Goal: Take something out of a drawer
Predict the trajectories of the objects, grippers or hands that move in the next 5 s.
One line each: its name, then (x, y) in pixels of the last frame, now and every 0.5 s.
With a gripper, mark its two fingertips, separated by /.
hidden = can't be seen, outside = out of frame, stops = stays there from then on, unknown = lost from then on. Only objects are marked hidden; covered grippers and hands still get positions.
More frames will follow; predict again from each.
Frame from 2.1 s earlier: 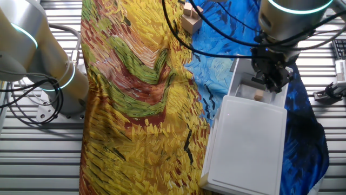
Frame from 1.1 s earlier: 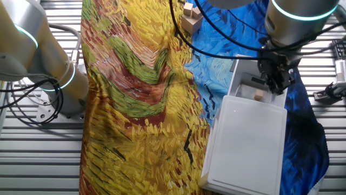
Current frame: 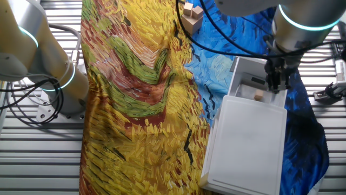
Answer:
gripper: (269, 80)/(269, 87) (270, 79)/(269, 91) (267, 83)/(267, 89) (263, 85)/(262, 91) (263, 83)/(261, 95) stops

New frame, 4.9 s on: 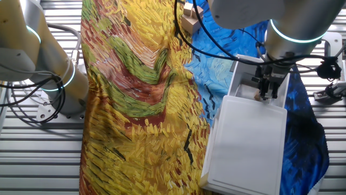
small wooden cube: (259, 95) (259, 96) (259, 96) (259, 96) (259, 96) (259, 95) (260, 88) (261, 75) (253, 63) (243, 54) (242, 53)
gripper: (263, 86)/(261, 97) (260, 88)/(260, 98) (261, 87)/(260, 99) (261, 88)/(260, 99) (261, 90)/(260, 98) (261, 91)/(261, 96) (264, 82)/(264, 87) (261, 70)/(261, 75) (250, 56)/(250, 61) (244, 49)/(243, 54) (245, 49)/(244, 54)

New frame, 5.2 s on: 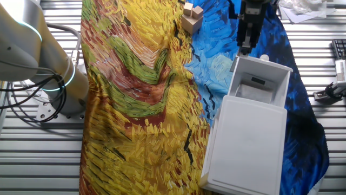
small wooden cube: (242, 53) (242, 54) (242, 53) (242, 52) (241, 52) (241, 51) (235, 48) (227, 45) (221, 46) (218, 47) (216, 47)
gripper: (245, 48)/(244, 53) (245, 48)/(245, 53) (244, 48)/(244, 53) (243, 48)/(244, 53) (243, 48)/(244, 53) (244, 47)/(245, 52) (238, 43)/(239, 48) (229, 41)/(229, 45) (222, 41)/(222, 46) (220, 43)/(220, 47) (218, 42)/(217, 46)

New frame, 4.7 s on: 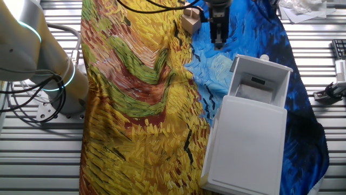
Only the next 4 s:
small wooden cube: (217, 47) (215, 47) (212, 47) (211, 47) (211, 47) (197, 55) (192, 58) stops
gripper: (219, 42)/(219, 47) (217, 41)/(217, 45) (213, 42)/(213, 46) (212, 43)/(211, 47) (212, 43)/(212, 47) (212, 38)/(212, 51) (214, 35)/(214, 49) stops

